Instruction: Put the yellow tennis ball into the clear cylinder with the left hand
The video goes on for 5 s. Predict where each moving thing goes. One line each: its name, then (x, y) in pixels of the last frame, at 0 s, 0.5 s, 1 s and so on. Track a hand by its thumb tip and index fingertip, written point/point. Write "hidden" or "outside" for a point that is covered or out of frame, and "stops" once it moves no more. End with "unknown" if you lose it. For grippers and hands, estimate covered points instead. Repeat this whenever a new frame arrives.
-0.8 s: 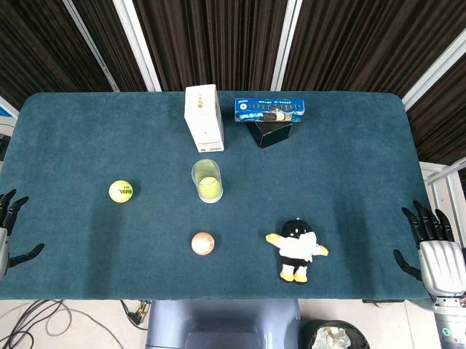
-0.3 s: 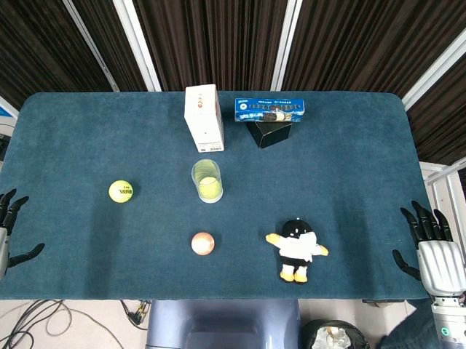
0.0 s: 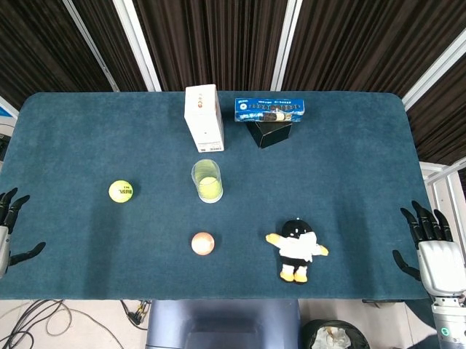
yellow tennis ball: (121, 191) (121, 191) (121, 191) (121, 191) (121, 191) (121, 191) (123, 191) (132, 174) (164, 168) (195, 166) (204, 172)
left robot hand: (45, 243)/(30, 196) (57, 235)/(47, 188) (100, 214)/(108, 168) (115, 207)/(126, 164) (118, 209)/(129, 171) (117, 205)/(125, 176) (119, 203)/(127, 176) (130, 188)/(136, 160) (161, 182)/(169, 152) (191, 181)/(201, 150) (196, 185)/(206, 151)

